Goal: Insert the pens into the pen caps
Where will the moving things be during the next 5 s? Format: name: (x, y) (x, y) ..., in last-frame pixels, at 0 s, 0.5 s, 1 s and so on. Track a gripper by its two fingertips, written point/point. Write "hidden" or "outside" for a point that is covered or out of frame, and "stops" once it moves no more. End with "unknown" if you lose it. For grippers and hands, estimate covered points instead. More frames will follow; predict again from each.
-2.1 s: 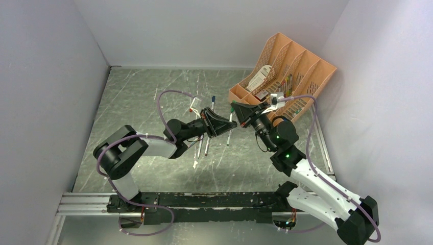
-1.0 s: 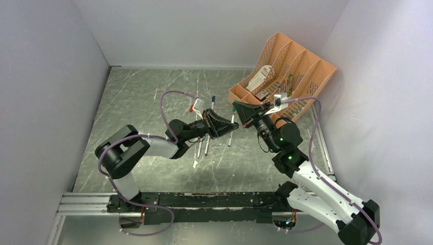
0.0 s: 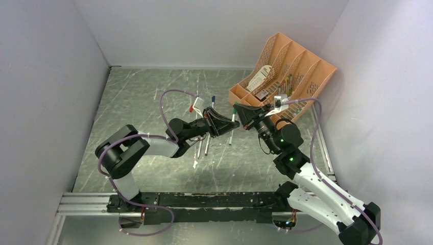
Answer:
white pen with green end: (233, 127) (234, 123) (235, 120) (233, 122) (232, 122) (232, 122) (233, 121) (233, 119) (233, 118) (229, 113) (222, 104)
green pen cap: (235, 111) (237, 110) (240, 105) hidden (237, 114) (238, 114) (239, 112) (239, 110) (240, 110) (236, 103) (227, 91)
robot's left gripper: (239, 124)/(239, 124) (240, 120)/(240, 120) (242, 113)/(242, 113) (241, 119)/(241, 119) (240, 117)/(240, 118) (241, 116)/(241, 116) (242, 115)/(242, 115) (242, 114)/(242, 114) (243, 113)/(243, 113) (244, 115)/(244, 116) (229, 98)/(229, 98)
robot's right gripper: (236, 104)/(237, 103) (236, 106)/(236, 106) (232, 110)/(244, 105) (234, 102)/(246, 98) (237, 102)/(239, 101) (238, 102)/(239, 101) (238, 101)/(239, 101) (238, 100)/(239, 100) (239, 100)/(240, 100) (244, 103)/(246, 103) (260, 106)/(268, 106)

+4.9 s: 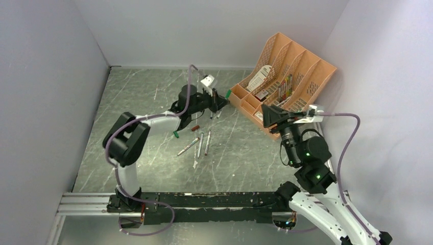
white pen with green end: (223, 106) (219, 96) (216, 107) (217, 110) (217, 111) (217, 111) (217, 111) hidden (217, 111) stops
green pen cap: (228, 93) (223, 79) hidden hidden (220, 102) (220, 102) (220, 102) hidden (220, 102) hidden hidden
white pen with brown end: (208, 143) (208, 143) (208, 143) (208, 143) (208, 143) (208, 143) (208, 141) (208, 134) (212, 119) (211, 106) (211, 104)
robot's left gripper: (229, 101)/(230, 101) (222, 92)/(222, 92) (219, 105)/(219, 105) (218, 106)/(220, 106) (214, 102)/(218, 102) (174, 119)/(184, 118) (168, 120)/(178, 118) (171, 119)/(181, 118) (200, 114)/(204, 116) (209, 110)/(210, 116) (219, 110)/(219, 110)
robot's right gripper: (263, 104)/(271, 104) (251, 116)/(259, 116) (250, 117)/(258, 117) (250, 118)/(258, 118) (243, 121)/(253, 121) (216, 134)/(230, 133) (202, 138)/(211, 136) (207, 140)/(208, 140) (211, 113)/(212, 113) (211, 101)/(212, 100) (211, 100)/(211, 100)

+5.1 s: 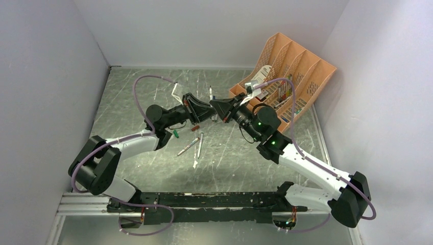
white pen with brown end: (211, 104) (216, 108) (217, 116) (205, 109) (179, 97) (166, 102) (166, 104) (166, 106) (166, 106) (166, 106) (182, 109)
robot's left gripper: (219, 110)/(219, 110) (223, 114)/(223, 114) (225, 116)/(225, 120) (226, 115)/(226, 115) (181, 93)/(181, 93) (169, 101)/(169, 101) (169, 102)/(170, 102) (170, 104)/(170, 104) (170, 104)/(170, 104) (169, 105)/(170, 104) (184, 108)/(185, 108)
robot's right gripper: (211, 100)/(212, 100) (212, 98)/(219, 95) (216, 99)/(217, 98) (214, 100)/(218, 99) (208, 106)/(213, 105) (201, 127)/(201, 127) (197, 128)/(198, 127) (194, 122)/(198, 121) (189, 126)/(197, 124) (193, 124)/(195, 123) (206, 114)/(207, 114)

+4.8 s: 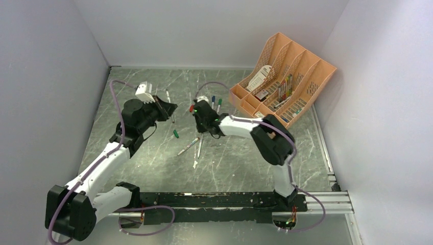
white pen with brown end: (170, 106) (204, 116) (217, 118) (220, 119) (221, 120) (222, 119) (222, 119) (222, 118) (222, 118) (224, 117) (225, 116)
brown pen cap: hidden (225, 97) (228, 91) (227, 91) (225, 93) (224, 93) (223, 94) (223, 96) (223, 99) (227, 102) (231, 104)
robot's left gripper: (174, 105)/(174, 105) (211, 116)/(211, 116) (225, 118)/(225, 118) (228, 119)/(228, 119) (229, 120)/(229, 120) (230, 120)/(230, 120) (230, 120)/(230, 120) (230, 120)/(230, 120) (229, 115)/(229, 115) (232, 112)/(232, 112) (233, 117)/(233, 117)
robot's right gripper: (198, 126)/(199, 126) (226, 93)/(226, 93) (229, 88)/(230, 87) (227, 88)/(227, 88) (226, 89)/(226, 88) (225, 90)/(225, 89) (224, 91)/(224, 90) (223, 93)/(223, 93) (223, 95)/(224, 95) (225, 97)/(229, 94) (229, 89)/(238, 84)

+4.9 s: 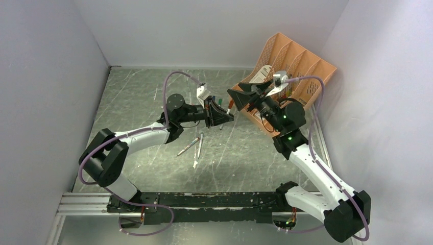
white pen with brown end: (225, 116) (226, 115) (226, 115) (228, 116) (228, 117) (220, 108) (210, 100) (207, 106) (207, 109) stops
brown pen cap: (231, 104) (231, 104) (232, 104) (235, 105) (235, 106) (227, 95) (214, 89) hidden hidden (210, 101) (210, 101)
robot's left gripper: (233, 117)/(233, 117) (233, 116)/(233, 116) (233, 115)/(233, 115) (237, 114)/(237, 114) (235, 116)/(235, 116) (226, 105)/(226, 105) (215, 102)/(215, 102) (207, 109)/(207, 109) (206, 108)/(210, 109) (200, 106)/(206, 107) (180, 109)/(187, 109)
robot's right gripper: (229, 89)/(239, 83) (228, 94)/(233, 91) (229, 96)/(230, 95) (232, 96)/(234, 95) (232, 99)/(233, 99) (238, 103)/(245, 100) (235, 116)/(243, 114) (234, 118)/(241, 116) (234, 118)/(241, 116) (231, 119)/(237, 118) (205, 136)/(213, 134)

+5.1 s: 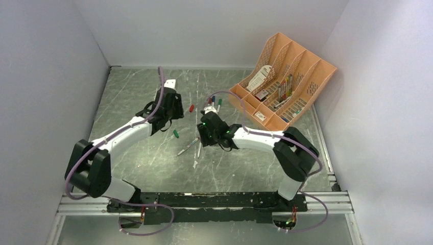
white uncapped pen: (200, 146) (202, 145) (204, 143) (209, 133) (206, 127) (206, 124) (206, 123) hidden hidden (206, 110) (206, 110)
white uncapped pen: (188, 146) (185, 146) (181, 146) (177, 146) stops
robot's left gripper: (174, 110)/(182, 110) (171, 110)/(179, 110) (175, 109)/(183, 108) (200, 111)/(206, 111) (207, 113)/(211, 113) (208, 116)/(210, 116) (207, 114)/(208, 114) (202, 103)/(203, 103) (210, 100)/(211, 101) (214, 106)/(214, 107) (212, 104)/(213, 106)
robot's right gripper: (201, 141)/(210, 138) (197, 148)/(203, 145) (205, 146)/(206, 146) (209, 134)/(209, 134) (205, 129)/(206, 129) (205, 124)/(206, 123) (205, 122)/(207, 121) (224, 104)/(232, 105) (217, 106)/(214, 116) (212, 100)/(208, 106) (209, 104)/(208, 104)

